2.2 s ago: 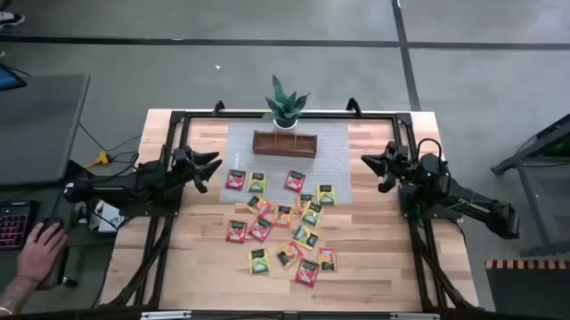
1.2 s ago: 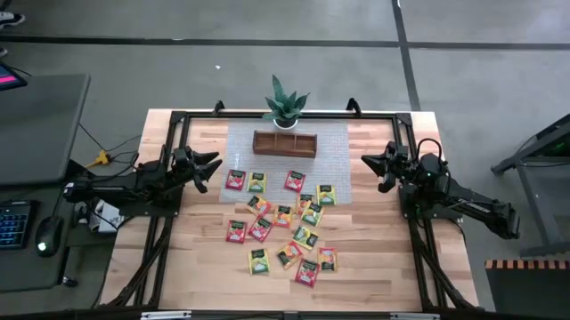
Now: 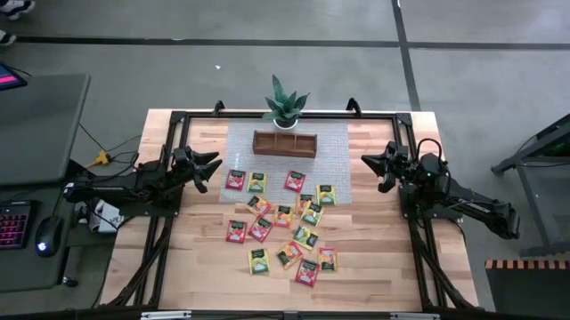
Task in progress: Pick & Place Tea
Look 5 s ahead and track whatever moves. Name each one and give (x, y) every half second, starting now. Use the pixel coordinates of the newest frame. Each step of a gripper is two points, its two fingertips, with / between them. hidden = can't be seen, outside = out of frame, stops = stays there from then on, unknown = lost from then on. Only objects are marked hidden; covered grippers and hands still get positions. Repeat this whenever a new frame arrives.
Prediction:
robot's left gripper: (220, 155)/(223, 162) (220, 155)/(223, 162) (220, 155)/(223, 162) (220, 156)/(223, 163) (222, 159)/(224, 166) (213, 154)/(216, 163) (229, 151)/(234, 159) (231, 162)/(237, 173) (222, 161)/(232, 174) (227, 167)/(238, 177) (229, 168)/(241, 178)

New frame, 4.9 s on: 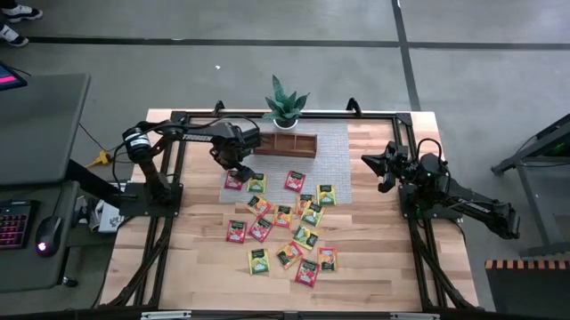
red tea packet: (233, 180) (233, 180) (231, 179) (229, 178) (229, 175) (235, 166) (248, 163) hidden hidden hidden hidden
robot's left gripper: (229, 168)/(240, 178) (227, 170)/(239, 180) (228, 173)/(235, 179) (229, 176)/(230, 178) (228, 172)/(228, 172) (239, 155)/(239, 155) (254, 142)/(254, 142) (266, 126)/(266, 126) (269, 131)/(269, 131) stops

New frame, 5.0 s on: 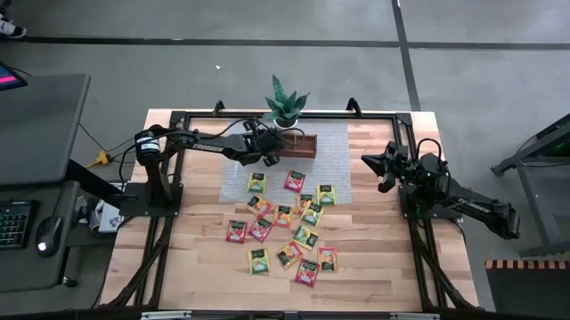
robot's left gripper: (268, 133)/(269, 135) (264, 129)/(269, 137) (259, 124)/(265, 133) (240, 155)/(244, 165) (226, 191)/(231, 200) (224, 213)/(228, 222) (228, 218)/(233, 227) (229, 221)/(233, 229) (228, 223)/(233, 231) stops

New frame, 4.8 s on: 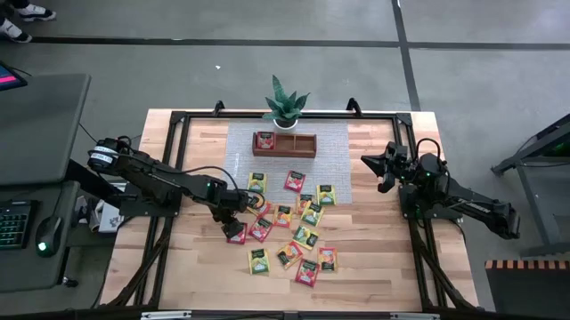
red tea packet: (237, 233) (237, 232) (237, 231) (238, 230) (238, 217) (249, 189) (256, 171) (260, 156) (265, 141) stops
robot's left gripper: (229, 225)/(234, 233) (230, 225)/(232, 228) (230, 225)/(230, 225) (230, 223)/(230, 223) (228, 213)/(228, 213) (240, 186)/(240, 186) (255, 142)/(255, 142) (259, 138)/(259, 138) stops

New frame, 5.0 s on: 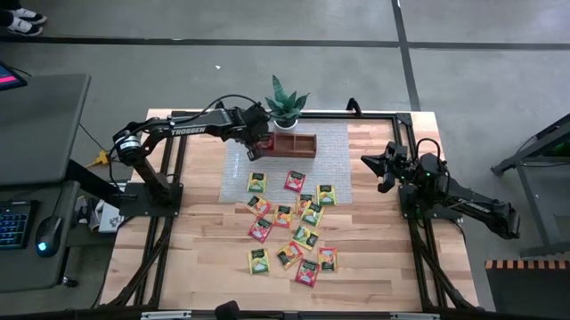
robot's left gripper: (256, 137)/(256, 137) (254, 133)/(257, 140) (251, 142)/(256, 151) (252, 174)/(259, 180) (242, 200)/(248, 205) (247, 214)/(253, 219) (252, 215)/(258, 220) (257, 217)/(263, 222) (259, 220)/(265, 224) (259, 220)/(264, 224) (259, 223)/(259, 223)

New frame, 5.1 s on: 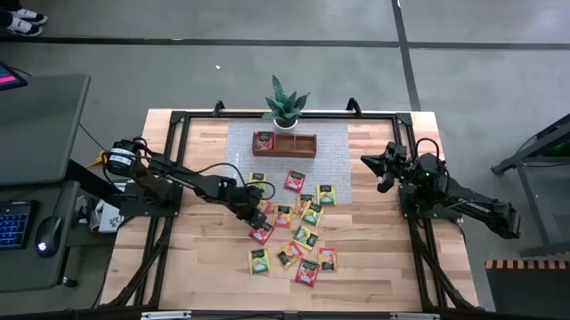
red tea packet: (261, 232) (262, 230) (261, 215) (261, 196) (265, 169) (262, 146) (265, 137) stops
robot's left gripper: (259, 223)/(259, 223) (260, 223)/(260, 223) (257, 208)/(257, 208) (255, 190)/(255, 190) (260, 163)/(260, 163) (257, 137)/(257, 137) (262, 133)/(262, 133) (264, 135)/(264, 135) (259, 132)/(259, 132) (261, 134)/(264, 139) (252, 125)/(257, 131)

